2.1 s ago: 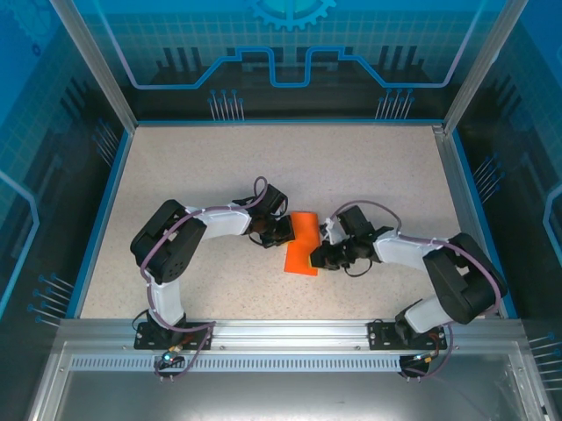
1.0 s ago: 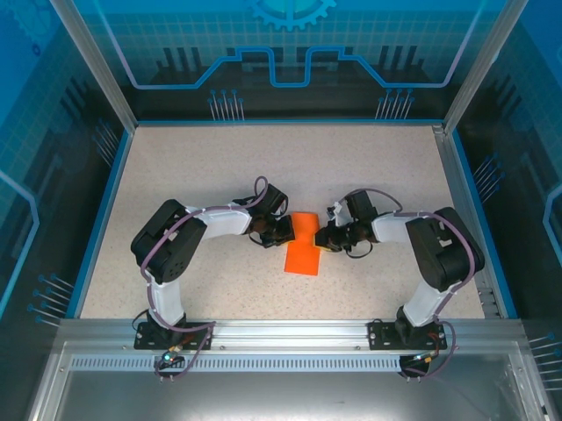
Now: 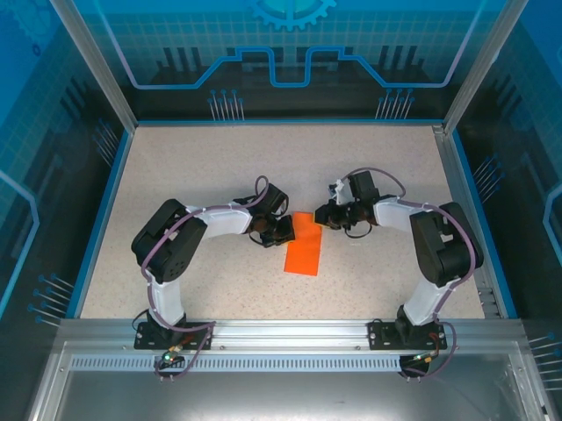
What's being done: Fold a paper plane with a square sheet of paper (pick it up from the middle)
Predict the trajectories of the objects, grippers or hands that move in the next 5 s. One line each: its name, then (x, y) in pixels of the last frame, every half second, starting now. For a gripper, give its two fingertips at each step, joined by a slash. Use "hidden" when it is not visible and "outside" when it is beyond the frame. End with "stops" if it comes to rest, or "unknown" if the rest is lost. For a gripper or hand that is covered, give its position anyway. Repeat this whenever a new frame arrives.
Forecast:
robot's right gripper: (313, 221)/(315, 222) (313, 228)/(315, 229) (314, 220)/(316, 221) (315, 216)/(317, 217) (315, 223)/(317, 223) (311, 222)/(313, 223) (314, 240)/(316, 241) (312, 255)/(314, 256) (306, 263)/(310, 264) (309, 271)/(312, 272) (315, 216)/(318, 218)

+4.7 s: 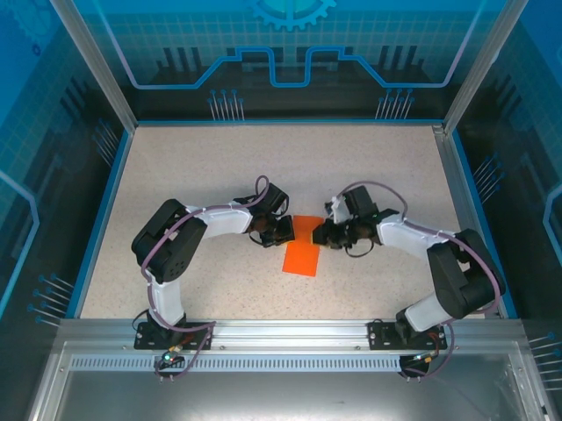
robot's left gripper: (291, 241)/(291, 241) (291, 241)/(291, 241) (291, 241)/(291, 241) (291, 241)/(291, 241) (287, 231)/(297, 228) (278, 236)/(291, 230) (283, 244)/(295, 238) (289, 246)/(299, 242) (289, 246)/(301, 241) (294, 241)/(306, 235) (300, 236)/(303, 235)
robot's right gripper: (311, 242)/(314, 243) (315, 223)/(317, 224) (315, 217)/(317, 218) (315, 217)/(317, 219) (323, 198)/(330, 200) (321, 238)/(331, 241) (313, 242)/(323, 244) stops

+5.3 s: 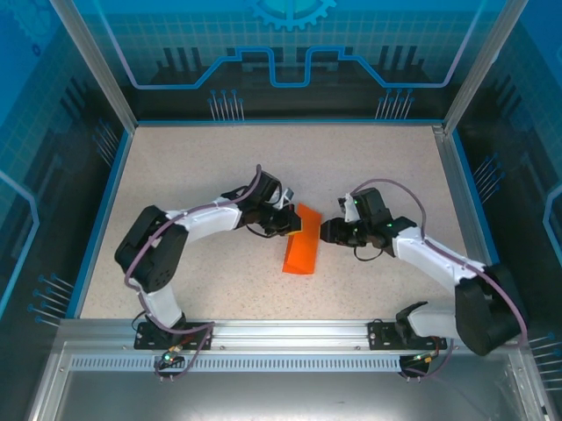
orange paper sheet: (303, 240) (285, 221) (284, 227) (285, 235) (285, 236) stops
robot's left gripper: (301, 230)/(301, 230) (286, 208)/(286, 208) (286, 225)/(286, 225) (288, 226)/(288, 226) (287, 227)/(287, 227) (287, 227)/(287, 227) (287, 227)/(288, 227) (276, 226)/(287, 223) (255, 238)/(267, 233) (260, 245)/(266, 243) (267, 252)/(271, 251)
robot's right gripper: (320, 234)/(330, 236) (330, 222)/(346, 223) (322, 222)/(346, 225) (286, 249)/(309, 239) (274, 266)/(291, 253) (275, 263)/(288, 254) (279, 258)/(283, 256) (282, 256)/(282, 256) (286, 253)/(286, 253) (290, 251)/(290, 251) (292, 246)/(292, 246)

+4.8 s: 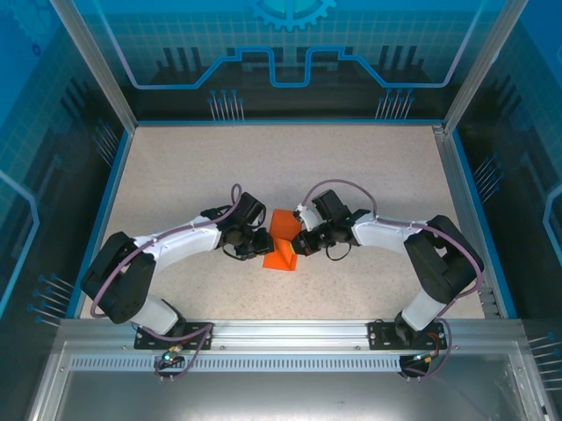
robot's left gripper: (266, 252)/(271, 251) (267, 252)/(271, 251) (268, 255)/(272, 253) (268, 256)/(273, 255) (269, 259)/(273, 258) (269, 260)/(273, 259) (271, 252)/(275, 251) (279, 235)/(283, 233) (285, 235)/(287, 233) (286, 236)/(286, 236) (285, 239)/(285, 239)

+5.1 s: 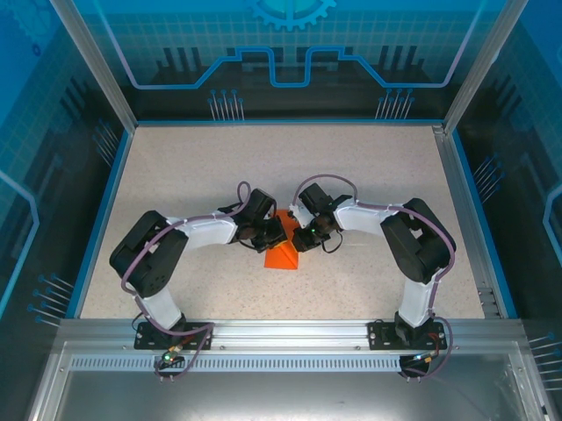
robot's right gripper: (296, 248)/(297, 248) (296, 248)/(297, 248) (295, 242)/(302, 240) (290, 252)/(290, 252) (287, 260)/(288, 260) (289, 262)/(290, 262) (292, 266)/(293, 266) (293, 267)/(294, 267) (296, 269)/(297, 269) (298, 269)/(299, 269) (291, 257)/(292, 257)

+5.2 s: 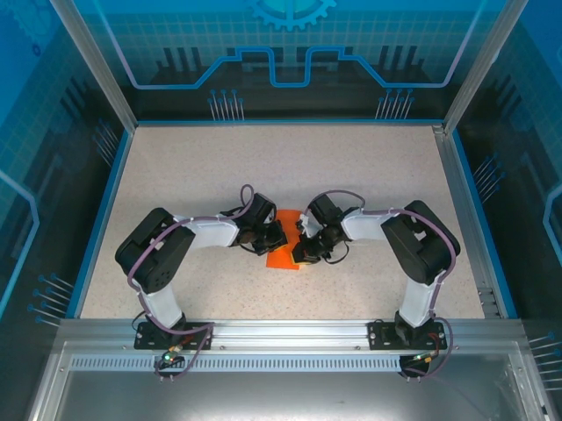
robot's left gripper: (284, 244)/(284, 244) (285, 238)/(287, 238) (289, 247)/(289, 247) (288, 249)/(288, 249) (285, 247)/(285, 247) (278, 241)/(278, 241) (277, 240)/(277, 240) (277, 240)/(277, 240) (274, 238)/(275, 238) (267, 231)/(268, 231) (267, 222)/(268, 222)

